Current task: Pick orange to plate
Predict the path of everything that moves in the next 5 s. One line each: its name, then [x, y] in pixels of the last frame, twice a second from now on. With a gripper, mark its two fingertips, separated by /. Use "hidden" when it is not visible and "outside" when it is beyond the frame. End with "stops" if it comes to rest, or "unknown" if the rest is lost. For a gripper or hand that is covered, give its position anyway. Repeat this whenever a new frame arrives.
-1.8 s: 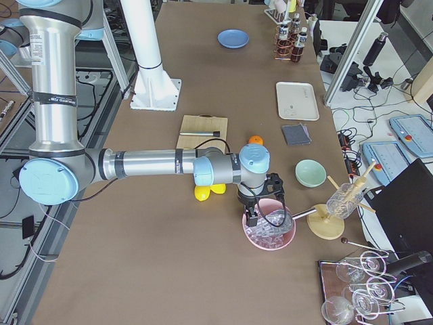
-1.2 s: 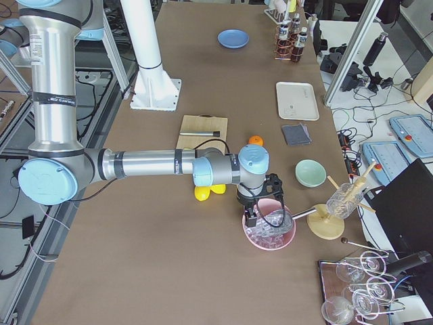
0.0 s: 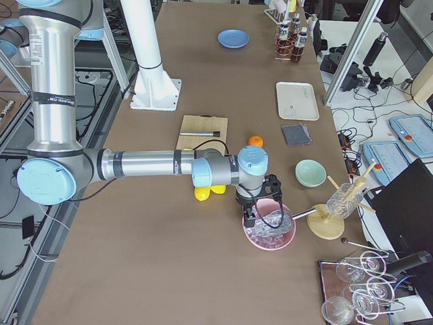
blue plate: [233, 39] [233, 39] [233, 39] [233, 39] [233, 39] [233, 39] [233, 39] [234, 39] [236, 39] [238, 40] [242, 51]
robot's left gripper: [239, 0]/[238, 5] [239, 0]/[237, 5] [239, 0]/[238, 5] [240, 0]/[238, 6] [240, 2]/[238, 7] [246, 11]/[244, 17] [246, 26]/[244, 31] [242, 30]/[240, 34] [239, 32]/[238, 33] [238, 33]/[238, 33] [244, 36]/[244, 36]
robot's right gripper: [242, 202]/[247, 224] [241, 202]/[247, 224] [242, 203]/[247, 225] [242, 202]/[247, 224] [242, 200]/[248, 221] [241, 196]/[247, 217] [240, 195]/[247, 215] [241, 194]/[248, 214] [241, 194]/[248, 214] [245, 188]/[252, 209] [263, 156]/[267, 174]

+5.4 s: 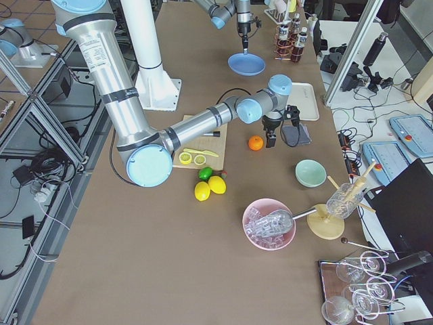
blue plate: [246, 64] [239, 81] [236, 89] [234, 92] [233, 95] stops
orange: [256, 143] [256, 143] [256, 143] [256, 143] [256, 143] [247, 111] [238, 99] [230, 94] stops
robot's left gripper: [245, 52]/[245, 52] [237, 75]/[237, 75] [233, 81]/[233, 82] [232, 83]/[232, 83] [231, 83]/[232, 83] [233, 77]/[234, 82] [240, 71]/[240, 76] [239, 70]/[240, 75] [239, 70]/[240, 75] [245, 56]/[245, 60] [250, 28]/[249, 32]
robot's right gripper: [266, 133]/[268, 149] [262, 128]/[265, 142] [261, 133]/[263, 147] [257, 136]/[259, 149] [256, 136]/[258, 147] [249, 104]/[249, 114] [232, 87]/[231, 96] [231, 89]/[230, 98] [231, 87]/[229, 98] [243, 95]/[241, 107] [257, 139]/[259, 156]

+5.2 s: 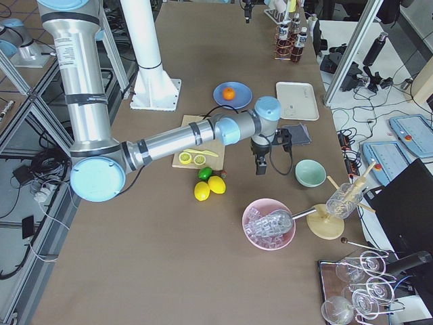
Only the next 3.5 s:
robot's left gripper: [247, 16]/[245, 20] [240, 4]/[238, 9] [238, 1]/[237, 5] stops
robot's right gripper: [254, 167]/[258, 186] [245, 214]/[251, 238] [244, 219]/[250, 243] [244, 222]/[250, 247] [243, 222]/[249, 247] [242, 223]/[247, 247] [244, 219]/[251, 242] [244, 218]/[251, 241]

